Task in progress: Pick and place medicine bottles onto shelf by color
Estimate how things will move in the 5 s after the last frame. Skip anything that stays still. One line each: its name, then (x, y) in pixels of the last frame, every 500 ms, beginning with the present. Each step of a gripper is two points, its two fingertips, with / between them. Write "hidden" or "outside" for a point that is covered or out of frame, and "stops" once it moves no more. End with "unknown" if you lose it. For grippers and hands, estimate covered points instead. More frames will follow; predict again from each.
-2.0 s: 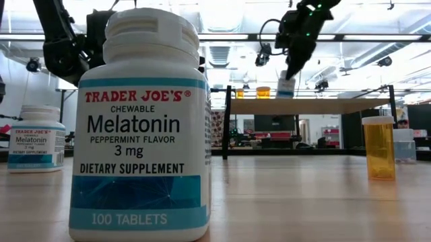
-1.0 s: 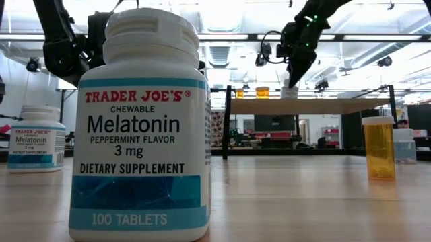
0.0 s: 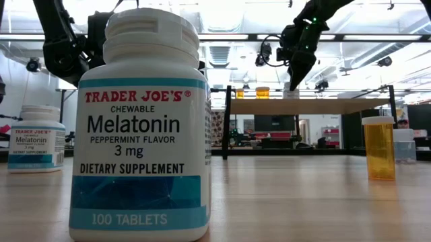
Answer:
robot's left gripper: (205, 68)/(206, 61) (205, 68)/(205, 61) (205, 68)/(205, 61) (205, 68)/(205, 61) (205, 68)/(205, 61) (205, 68)/(205, 61) (204, 68)/(205, 64) (204, 67)/(204, 67) (204, 69)/(204, 68) stops
robot's right gripper: (291, 89)/(290, 90) (289, 86)/(287, 87) (290, 88)/(289, 89) (290, 87)/(288, 89) (291, 77)/(290, 78) (306, 75)/(307, 77) (298, 88)/(298, 88) (296, 86)/(296, 86) (296, 87)/(296, 87) (295, 88)/(296, 88) (297, 68)/(297, 68)

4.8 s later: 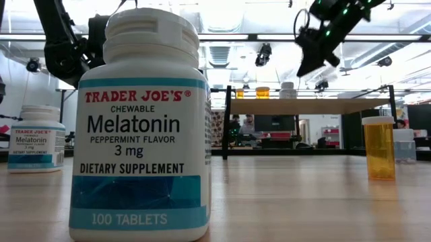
small translucent white bottle: (403, 147) (403, 147) (403, 147) (403, 147) (403, 147) (402, 147) (399, 147) (390, 147) (365, 131) (332, 104) (309, 62)
robot's right gripper: (297, 74)/(297, 74) (306, 63)/(306, 63) (356, 73)/(359, 75) (386, 99)/(408, 100) (386, 117)/(413, 114) (383, 128)/(409, 123) (380, 138)/(406, 132) (370, 138)/(391, 135) (369, 140)/(381, 139) (334, 109)/(342, 111) (303, 54)/(309, 57)

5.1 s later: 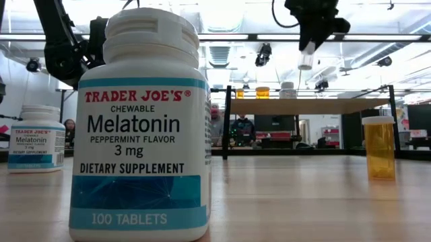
small translucent white bottle: (306, 56) (311, 67) (316, 85) (318, 92) (317, 95) (317, 97) (315, 98) stops
robot's left gripper: (202, 75)/(202, 75) (202, 75)/(202, 75) (202, 76)/(202, 75) (202, 78)/(202, 78) (202, 78)/(202, 77) (202, 78)/(202, 77) (202, 78)/(202, 77) (202, 78)/(202, 77) (202, 78)/(202, 77) (202, 82)/(202, 81) (195, 112)/(202, 111)
robot's right gripper: (302, 51)/(308, 54) (306, 62)/(311, 62) (311, 83)/(316, 83) (315, 92)/(321, 92) (315, 93)/(321, 93) (311, 94)/(318, 94) (309, 93)/(315, 94) (306, 91)/(317, 92) (310, 61)/(318, 63) (285, 51)/(286, 52) (283, 54)/(283, 54)

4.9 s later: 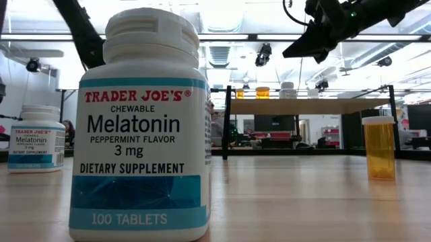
white bottle with green label: hidden hidden hidden hidden hidden (263, 134) (265, 138) (267, 142) (270, 146) stops
robot's left gripper: (198, 108)/(203, 107) (194, 132)/(207, 132) (196, 137)/(204, 138) (195, 121)/(200, 121) (216, 89)/(218, 86) (264, 112)/(268, 110) (274, 132)/(279, 132) (272, 111)/(279, 110) (216, 79)/(219, 76) (197, 81)/(197, 81) (197, 84)/(197, 84)
robot's right gripper: (283, 54)/(283, 54) (283, 55)/(283, 55) (283, 55)/(283, 56) (283, 56)/(283, 56) (285, 58)/(285, 58) (286, 53)/(286, 53) (287, 53)/(287, 53) (287, 53)/(287, 53) (283, 72)/(282, 74) (270, 111)/(274, 114) (263, 136)/(268, 136)

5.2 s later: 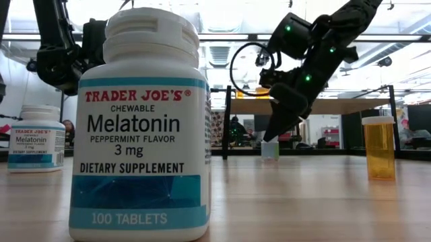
white bottle with green label: (270, 146) (290, 99) (307, 64) (315, 78) (322, 91) (324, 94) stops
robot's right gripper: (264, 139)/(268, 139) (265, 102)/(267, 105) (306, 62)/(311, 62) (317, 88)/(323, 88) (318, 90)/(325, 89) (316, 89)/(328, 89) (316, 69)/(327, 69) (305, 56)/(305, 56) (289, 49)/(289, 50) (323, 62)/(321, 75) (406, 89)/(374, 102)

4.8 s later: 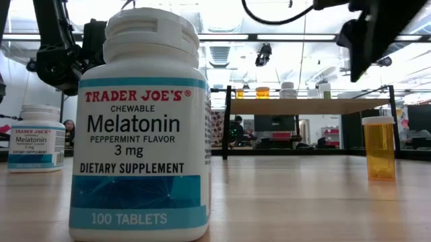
amber pill bottle with white cap: (380, 148) (380, 148) (380, 148) (377, 148) (379, 148) (345, 112) (311, 105) (277, 98) (243, 91) (243, 92) (244, 95)
robot's right gripper: (368, 63)/(352, 82) (406, 114)/(372, 118) (395, 131)/(370, 131) (385, 127)/(363, 127) (385, 126)/(370, 127) (348, 93)/(339, 96) (259, 54)/(259, 57) (244, 71)/(246, 72) (245, 80)/(247, 81) (244, 82)/(246, 82) (245, 85)/(247, 86)

